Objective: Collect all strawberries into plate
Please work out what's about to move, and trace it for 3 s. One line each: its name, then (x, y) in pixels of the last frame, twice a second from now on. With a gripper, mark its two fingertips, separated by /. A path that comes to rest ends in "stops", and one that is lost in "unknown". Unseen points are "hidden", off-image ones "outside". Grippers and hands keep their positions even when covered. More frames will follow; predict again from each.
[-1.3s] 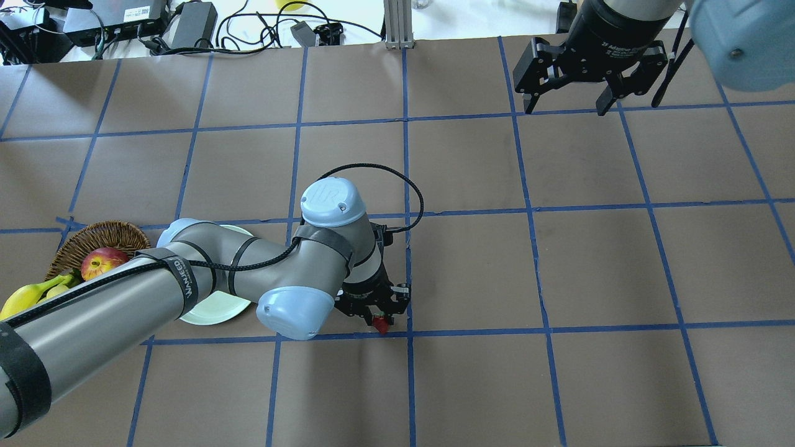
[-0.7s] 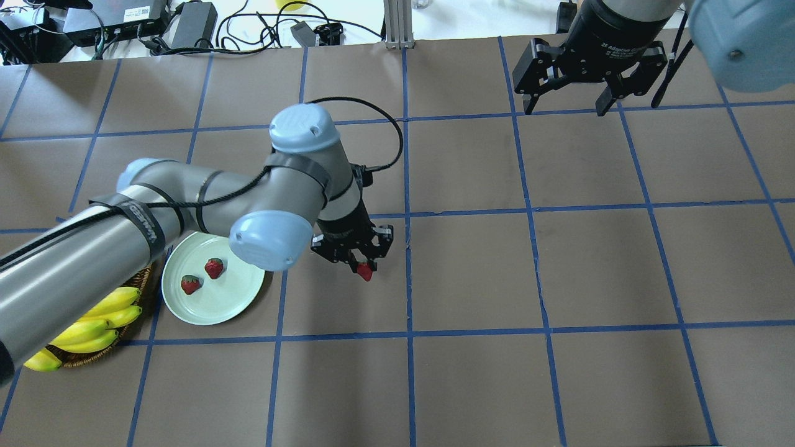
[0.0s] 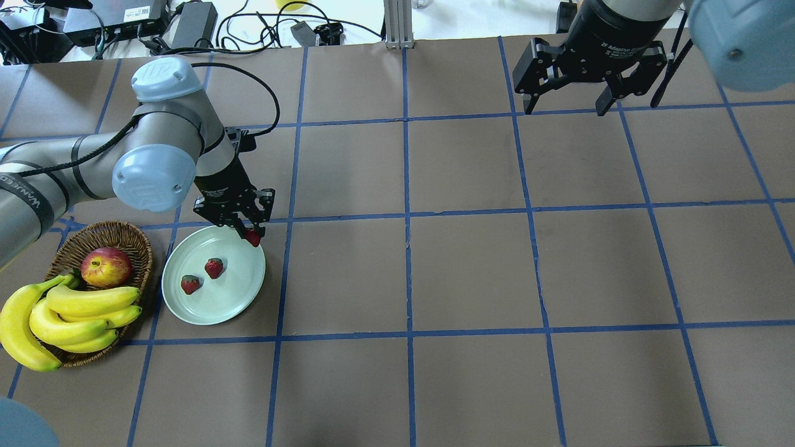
red strawberry: (252, 237) (223, 261) (242, 276) stops
robot's left gripper: (247, 234)/(262, 232) (213, 257)/(229, 255) (190, 245)/(234, 240) (166, 200)/(215, 194) (133, 158)/(189, 151) (138, 149)/(199, 144) (155, 148)/(218, 144)
robot's right gripper: (528, 108)/(595, 110) (529, 108)/(596, 110) (539, 107)/(608, 107) (543, 107)/(613, 106) stops

